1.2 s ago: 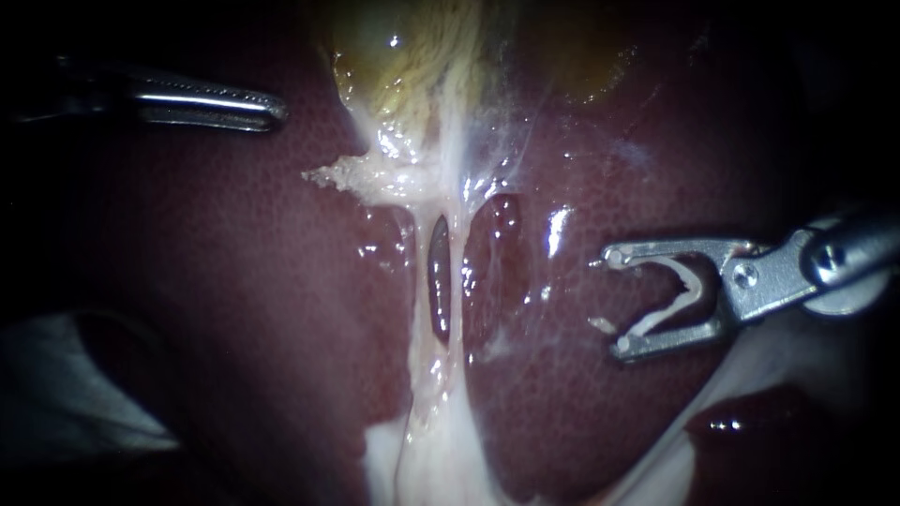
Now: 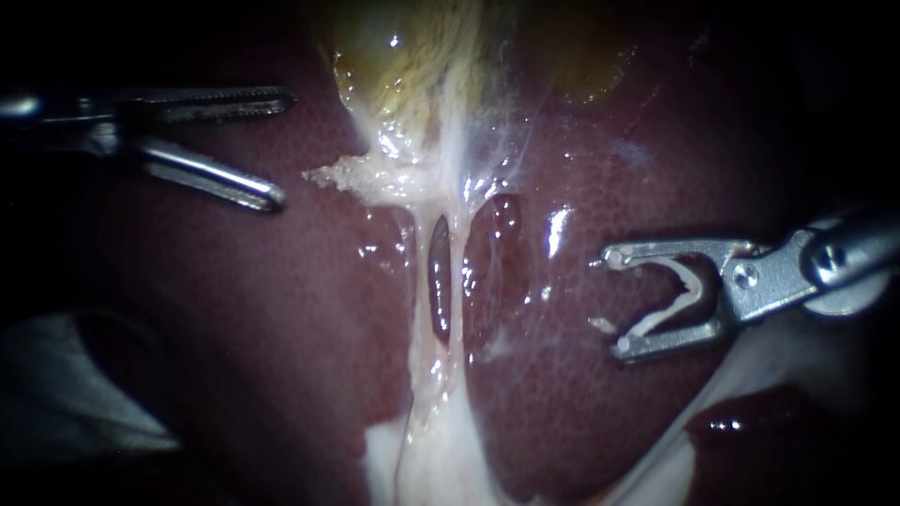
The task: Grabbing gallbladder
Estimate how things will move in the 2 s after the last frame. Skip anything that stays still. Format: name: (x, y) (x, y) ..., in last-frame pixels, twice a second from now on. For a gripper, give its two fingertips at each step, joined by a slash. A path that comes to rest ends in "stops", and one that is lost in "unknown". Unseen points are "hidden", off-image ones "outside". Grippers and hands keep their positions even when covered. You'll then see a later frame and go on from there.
left gripper: (292, 97)/(281, 201) (343, 131)/(332, 230) (371, 153)/(363, 241) (385, 177)/(383, 224) (388, 193)/(385, 208)

